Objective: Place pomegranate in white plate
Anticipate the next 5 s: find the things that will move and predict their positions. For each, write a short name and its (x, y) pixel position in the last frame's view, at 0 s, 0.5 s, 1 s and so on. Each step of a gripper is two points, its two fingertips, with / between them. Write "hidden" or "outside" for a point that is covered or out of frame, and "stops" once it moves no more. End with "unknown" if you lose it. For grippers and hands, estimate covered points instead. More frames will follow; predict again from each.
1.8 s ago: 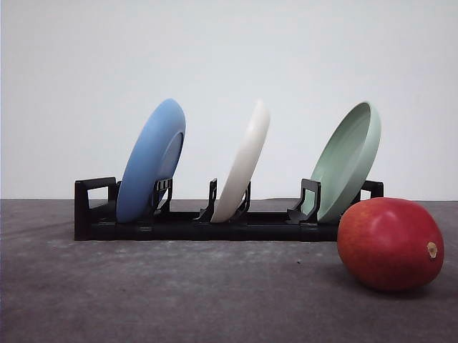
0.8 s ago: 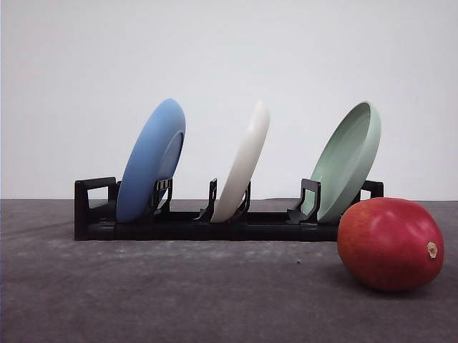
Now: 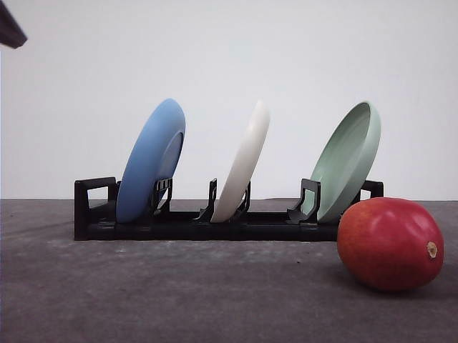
white plate: (242, 161) (242, 161) (242, 161) (242, 161) (242, 161) (241, 161) (237, 158) (232, 111) (211, 49) (169, 70) (170, 150)
robot's left gripper: (26, 41)/(26, 41) (44, 23)/(58, 12) (147, 19)/(161, 6) (225, 79)/(247, 75) (252, 134)/(277, 133) (263, 150)/(270, 150) (265, 142)/(266, 142) (260, 72)/(261, 72) outside outside (164, 142)/(164, 143)

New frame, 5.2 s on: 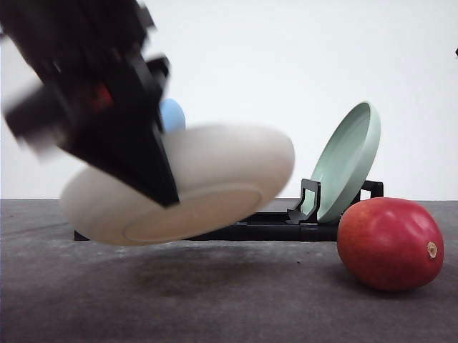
white plate: (178, 184) (200, 219) (197, 266) (196, 273) stops
red pomegranate: (390, 244) (390, 244) (390, 244) (390, 244) (390, 244) (390, 244) (390, 244) (402, 243) (344, 239) (236, 234) (215, 235)
robot's left gripper: (176, 198)/(176, 199) (188, 241)/(187, 245) (189, 227)/(182, 265) (198, 190)/(216, 188) (101, 123)/(127, 109) (28, 77)/(57, 64) (22, 82)/(52, 70) stops
robot's right gripper: (457, 51)/outside (452, 41)/outside (451, 41)/outside (451, 41)/outside (452, 42)/outside (413, 80)/(447, 104) (350, 182)/(409, 204) (348, 253)/(399, 265) (302, 184)/(348, 197) (180, 233)/(228, 239) (154, 244)/(217, 250)

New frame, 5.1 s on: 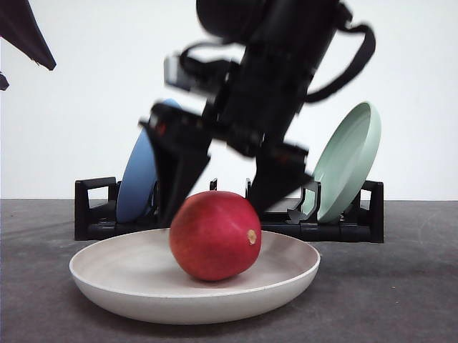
robot's left gripper: (22, 82)/(52, 70) (22, 82)/(52, 70) (22, 83)/(52, 70) (34, 79)/(35, 78) (11, 69)/(13, 69) outside outside outside stops
robot's right gripper: (158, 229)/(220, 235) (255, 129)/(304, 147) (396, 126)/(449, 142) (426, 128)/(429, 129) (427, 129)/(429, 129) (427, 128)/(429, 129) (427, 129)/(429, 129) (426, 127)/(429, 128) (430, 116)/(433, 116) outside outside

